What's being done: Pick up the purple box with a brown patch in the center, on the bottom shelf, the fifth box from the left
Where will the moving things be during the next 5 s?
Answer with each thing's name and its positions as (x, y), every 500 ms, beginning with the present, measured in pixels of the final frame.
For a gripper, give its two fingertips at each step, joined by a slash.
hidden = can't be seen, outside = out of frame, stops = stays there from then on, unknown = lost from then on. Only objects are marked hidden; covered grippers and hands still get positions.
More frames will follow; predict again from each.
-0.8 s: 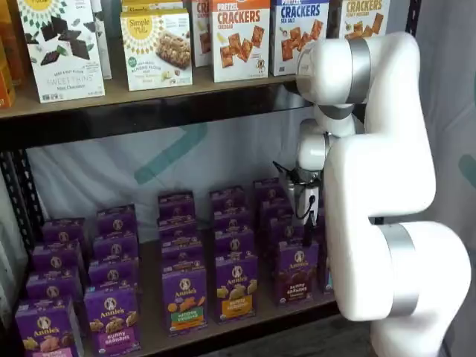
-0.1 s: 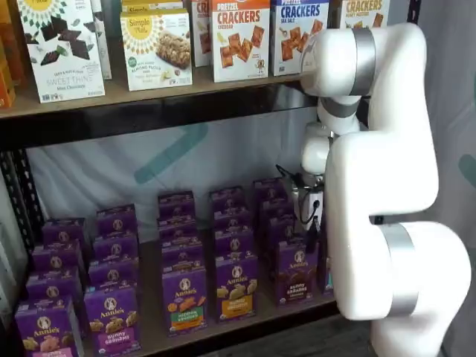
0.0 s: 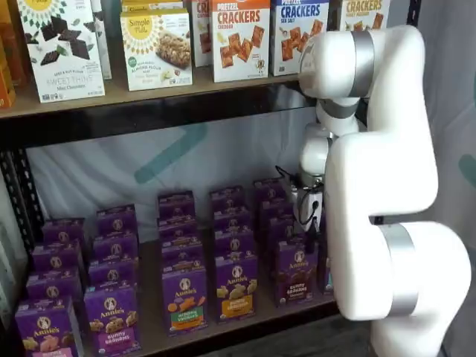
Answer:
robot gripper: (310, 254)/(302, 240) (304, 253)/(297, 239) (304, 258)/(297, 244) (304, 262)/(297, 249) (306, 263)/(299, 249) (305, 265)/(298, 251) (303, 266)/(297, 253) (302, 265)/(298, 255) (300, 263)/(297, 256) stops

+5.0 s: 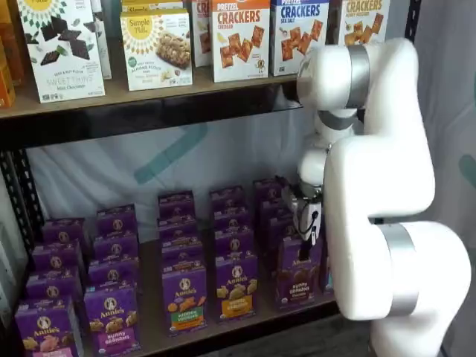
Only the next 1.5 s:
purple box with brown patch: (299, 272) (300, 276) (302, 280) (304, 287)
robot gripper: (303, 260)/(300, 254) (305, 265)/(302, 258) (306, 269)/(303, 262) (310, 274)/(307, 267)

